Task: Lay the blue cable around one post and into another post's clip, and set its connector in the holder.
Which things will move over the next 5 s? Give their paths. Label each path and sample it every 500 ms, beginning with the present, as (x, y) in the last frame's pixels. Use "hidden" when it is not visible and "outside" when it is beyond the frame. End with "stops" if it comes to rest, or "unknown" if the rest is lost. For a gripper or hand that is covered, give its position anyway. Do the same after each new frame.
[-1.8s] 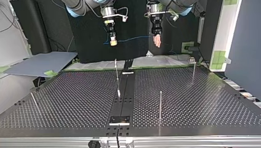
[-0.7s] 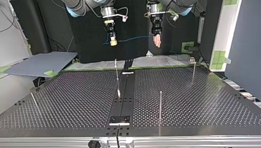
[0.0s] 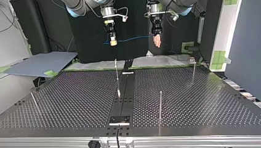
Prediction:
blue cable: (129, 40) (129, 39) (129, 39) (129, 38) (129, 38) (129, 38) (130, 40) (130, 41) (130, 41) (129, 43) (128, 45)
robot's left gripper: (157, 40) (157, 40) (157, 40) (157, 38) (157, 38) (157, 38) (157, 34) (160, 34) (162, 35) (163, 37) (164, 41)
robot's right gripper: (114, 43) (114, 43) (114, 43) (114, 42) (114, 42) (114, 42) (118, 44) (112, 45) (112, 45) (109, 48) (108, 51)

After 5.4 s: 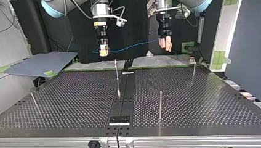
blue cable: (128, 47) (128, 54) (129, 60) (129, 66) (129, 75) (129, 84) (130, 92) (130, 96) (130, 100) stops
robot's left gripper: (165, 43) (165, 45) (169, 56) (172, 66) (176, 76) (179, 88) (183, 100) (186, 113) (191, 121) (188, 112) (182, 106)
robot's right gripper: (105, 52) (105, 50) (104, 59) (101, 71) (99, 80) (98, 87) (100, 94) (97, 97) (95, 99) (90, 99) (86, 97)

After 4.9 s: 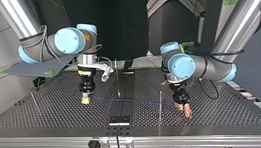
blue cable: (129, 101) (128, 99) (128, 93) (129, 87) (127, 82) (123, 76) (123, 74) (127, 74) (130, 74) (132, 73) (133, 71)
robot's right gripper: (87, 97) (85, 90) (87, 82) (91, 72) (88, 58) (80, 46) (80, 37) (81, 43) (82, 43) (83, 41) (86, 34)

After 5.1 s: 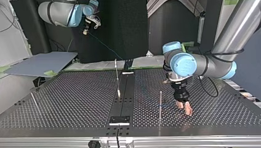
blue cable: (133, 71) (135, 69) (142, 67) (144, 66) (147, 66) (148, 67) (149, 68) (150, 68) (151, 67) (152, 66) (153, 66)
robot's right gripper: (86, 32) (89, 26) (88, 32) (86, 33) (83, 40) (80, 49) (77, 55) (83, 53) (87, 53) (88, 55) (90, 55)

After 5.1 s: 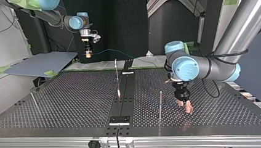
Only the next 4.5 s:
robot's left gripper: (184, 103) (178, 104) (177, 101) (177, 101) (175, 98) (176, 97) (178, 94) (190, 89) (194, 92) (194, 96)

